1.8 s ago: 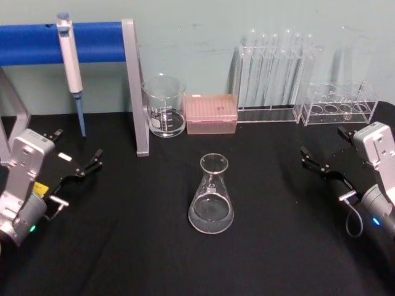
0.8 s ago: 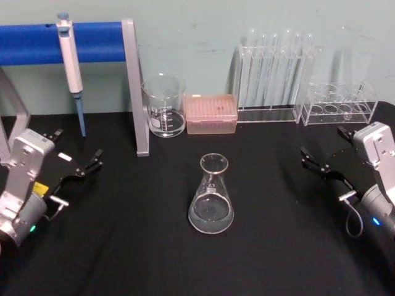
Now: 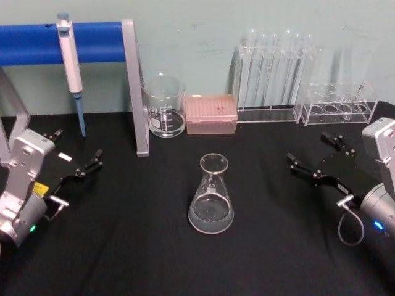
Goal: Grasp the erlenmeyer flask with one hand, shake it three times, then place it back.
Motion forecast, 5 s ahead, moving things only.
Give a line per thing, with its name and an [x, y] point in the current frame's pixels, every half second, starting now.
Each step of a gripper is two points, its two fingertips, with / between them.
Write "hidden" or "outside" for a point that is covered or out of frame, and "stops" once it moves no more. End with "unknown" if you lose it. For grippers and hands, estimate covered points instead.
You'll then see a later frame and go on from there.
glass erlenmeyer flask: [212, 197] [212, 197] [212, 197] [212, 197] [212, 197] [212, 197] [212, 197] [212, 195] [214, 184] [226, 146] [235, 132]
robot's right gripper: [293, 158]/[325, 137] [265, 181]/[293, 157] [237, 196]/[261, 169] [215, 195]/[238, 167] [200, 187]/[223, 159] [195, 185]/[218, 156] [196, 183]/[217, 157] [201, 176]/[213, 163] [204, 163]/[215, 151] [220, 121]/[234, 110] [229, 107]/[244, 96]

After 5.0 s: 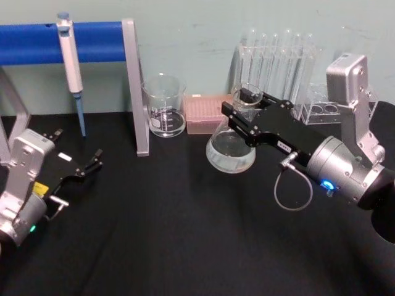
glass erlenmeyer flask: [235, 132] [243, 128] [246, 132] [242, 137] [221, 150] [207, 159] [204, 162] [202, 164] [229, 149] [259, 136] [273, 131]
robot's right gripper: [229, 107]/[244, 96] [236, 103]/[252, 93] [241, 108]/[256, 98] [240, 109]/[256, 99] [212, 125]/[226, 113] [182, 147]/[194, 133] [168, 161]/[179, 145] [185, 146]/[197, 131] [222, 124]/[236, 112] [255, 110]/[270, 100] [268, 106]/[284, 97]

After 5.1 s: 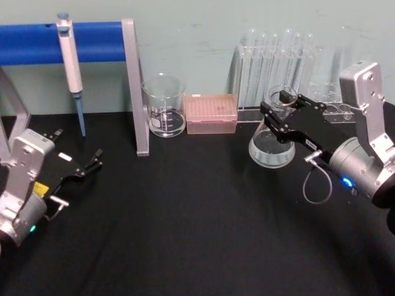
glass erlenmeyer flask: [275, 130] [246, 143] [216, 156] [189, 170] [181, 175] [194, 163] [226, 146] [260, 132] [277, 128] [256, 134] [236, 142]
robot's right gripper: [267, 107]/[283, 97] [244, 113]/[259, 103] [207, 130]/[221, 118] [177, 147]/[190, 133] [168, 154]/[180, 139] [182, 141]/[195, 128] [219, 121]/[233, 110] [254, 107]/[270, 98] [272, 103]/[288, 95] [252, 109]/[267, 100] [222, 120]/[237, 109]

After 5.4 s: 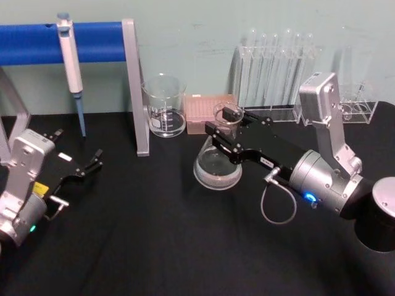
glass erlenmeyer flask: [220, 150] [219, 155] [217, 163] [215, 171] [214, 178] [214, 181] [215, 183] stops
robot's right gripper: [212, 126]/[226, 115] [211, 131]/[225, 120] [208, 140]/[221, 129] [206, 149]/[219, 138] [205, 156]/[218, 146] [206, 162]/[218, 152] [206, 163]/[218, 153] [205, 165]/[220, 153] [199, 171]/[226, 148] [199, 171]/[226, 148] [220, 180]/[246, 155]

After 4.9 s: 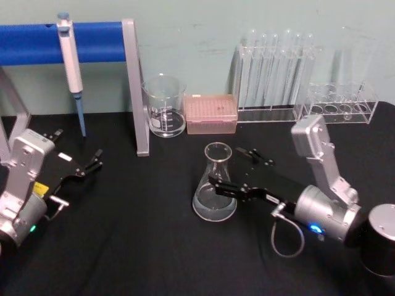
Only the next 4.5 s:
robot's right gripper: [214, 177]/[241, 153] [245, 179]/[273, 155] [267, 155]/[299, 140] [256, 160]/[289, 147] [252, 170]/[283, 156] stops

